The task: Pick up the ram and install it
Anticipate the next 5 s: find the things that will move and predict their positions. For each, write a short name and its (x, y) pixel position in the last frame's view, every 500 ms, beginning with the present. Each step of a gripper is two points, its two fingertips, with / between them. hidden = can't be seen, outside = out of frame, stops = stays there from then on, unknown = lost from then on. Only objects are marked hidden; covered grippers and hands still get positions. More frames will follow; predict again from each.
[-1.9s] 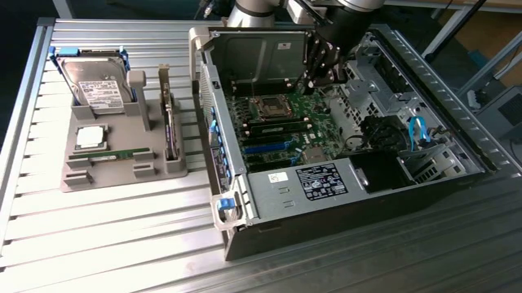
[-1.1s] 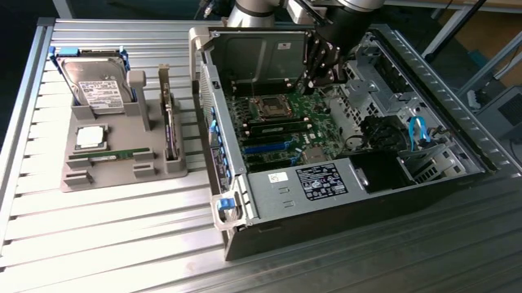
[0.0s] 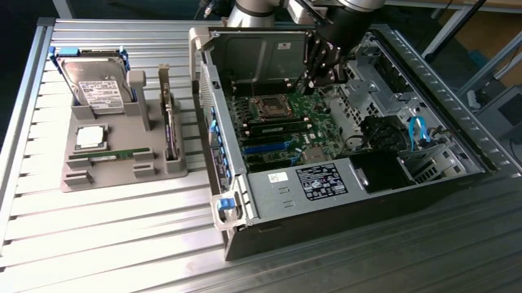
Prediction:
gripper: (293, 98)/(293, 98) (299, 97)/(299, 98) (307, 97)/(307, 97) (310, 97)/(310, 97) (309, 98)/(309, 98) (308, 102)/(308, 102) (306, 105)/(306, 105) (304, 109)/(304, 109) (303, 113)/(303, 113) (301, 116)/(301, 116) (299, 120)/(299, 121)

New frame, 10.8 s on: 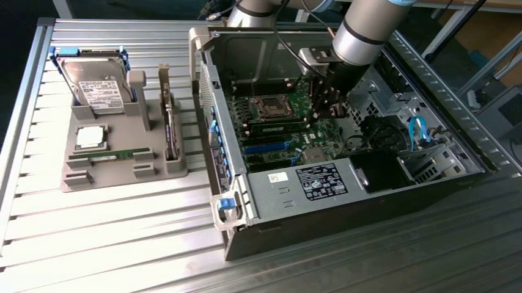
gripper: (301, 125)/(301, 126) (303, 120)/(303, 120) (303, 120)/(304, 120) (289, 121)/(289, 121) (281, 122)/(281, 122) (271, 124)/(271, 124) (262, 125)/(262, 125) (253, 126)/(253, 126) (247, 127)/(247, 127) stops

